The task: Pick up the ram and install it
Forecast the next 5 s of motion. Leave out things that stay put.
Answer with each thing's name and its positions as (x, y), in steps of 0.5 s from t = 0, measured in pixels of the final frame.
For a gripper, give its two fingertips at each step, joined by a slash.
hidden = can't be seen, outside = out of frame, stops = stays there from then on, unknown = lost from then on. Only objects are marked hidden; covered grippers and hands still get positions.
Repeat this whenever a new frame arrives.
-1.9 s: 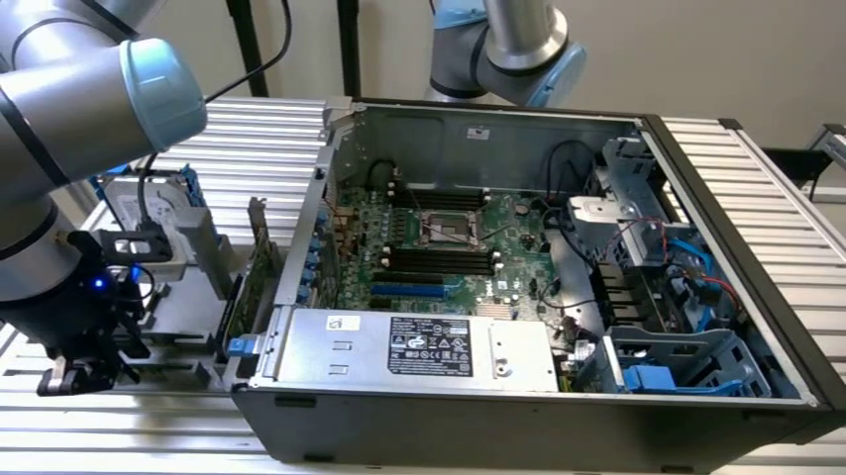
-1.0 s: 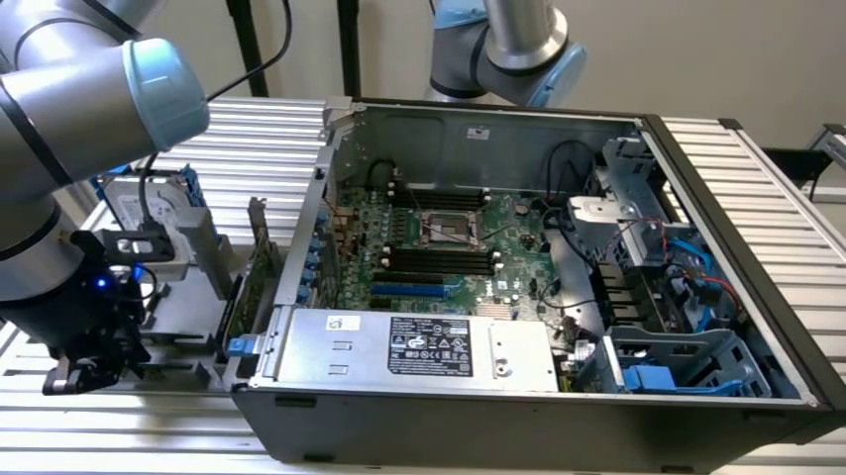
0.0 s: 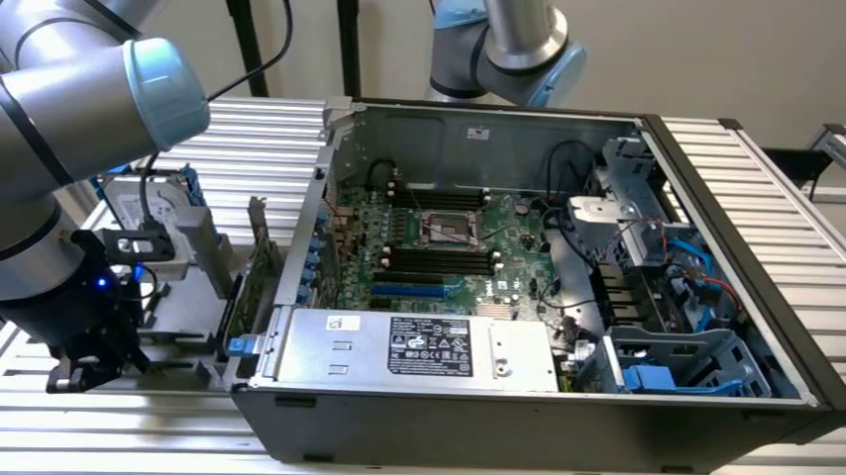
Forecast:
green RAM stick: (137, 372) (137, 372) (137, 372) (137, 372) (131, 362) (124, 352) (118, 342) (111, 330) (104, 317) (100, 303) (106, 286)
gripper: (139, 366)/(138, 370) (140, 366)/(138, 370) (140, 366)/(138, 370) (140, 366)/(138, 369) (137, 363)/(136, 367) (131, 355)/(130, 359) (122, 344)/(121, 347) (114, 331)/(112, 334) (109, 317)/(107, 320) (111, 301)/(109, 305) (116, 284)/(114, 288)

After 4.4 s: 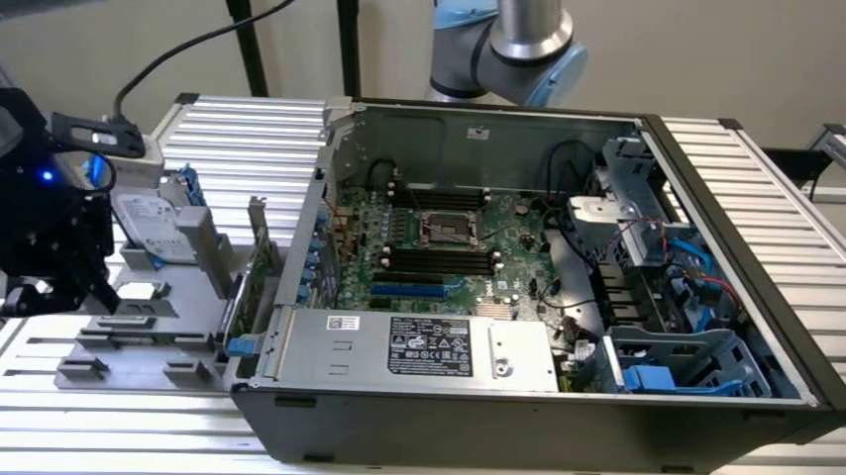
green RAM stick: (99, 306) (105, 289) (111, 272) (117, 255) (128, 240) (147, 230) (167, 221) (188, 214) (208, 206) (229, 198) (252, 193)
gripper: (111, 304)/(109, 308) (115, 288)/(113, 291) (121, 270)/(119, 273) (130, 252)/(128, 256) (143, 237)/(141, 240) (164, 226)/(162, 230) (185, 219)/(184, 223) (205, 211)/(204, 215) (224, 203)/(222, 206) (244, 196)/(242, 199) (266, 191)/(265, 194)

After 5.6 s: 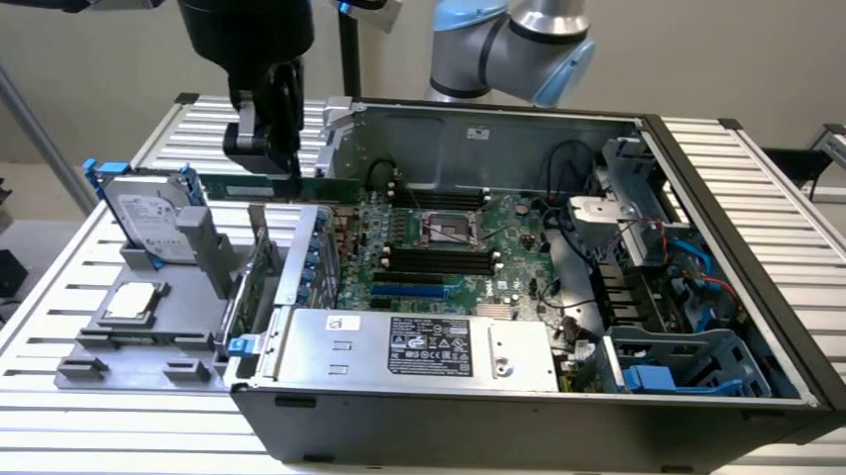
green RAM stick: (280, 189) (307, 186) (333, 184) (358, 181) (381, 179) (397, 174) (413, 169) (428, 164) (444, 160) (455, 165) (459, 168)
gripper: (294, 187)/(293, 190) (319, 185)/(318, 188) (344, 183)/(344, 186) (370, 181)/(370, 184) (392, 176)/(392, 179) (406, 168)/(406, 171) (420, 161)/(420, 163) (434, 157)/(434, 159) (450, 158)/(451, 160) (465, 164)/(466, 167) (466, 166)/(466, 168)

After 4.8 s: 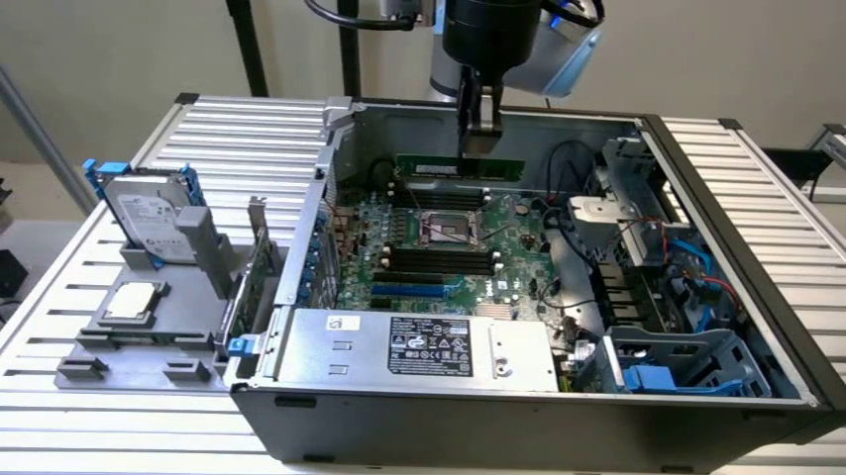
green RAM stick: (459, 168) (459, 168) (459, 168) (460, 168) (459, 169) (457, 175) (455, 181) (453, 187) (453, 195) (453, 202) (452, 210)
gripper: (466, 166)/(466, 168) (466, 166)/(466, 168) (466, 166)/(466, 168) (466, 166)/(466, 168) (465, 167)/(465, 169) (462, 173)/(463, 176) (460, 180)/(460, 182) (459, 186)/(459, 189) (458, 194)/(458, 196) (458, 203)/(458, 205) (459, 211)/(459, 213)

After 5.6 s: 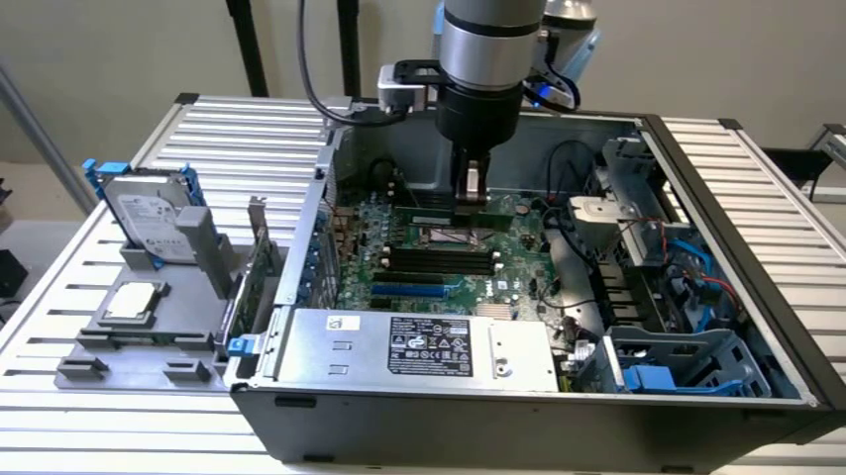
green RAM stick: (452, 219) (451, 225) (451, 231) (450, 237) (449, 241) (448, 244) (447, 247) (446, 249) stops
gripper: (459, 218)/(459, 220) (458, 224)/(458, 226) (457, 229)/(457, 231) (457, 234)/(457, 237) (455, 239)/(456, 241) (454, 243)/(455, 245) (453, 246)/(454, 248) (453, 247)/(453, 249) stops

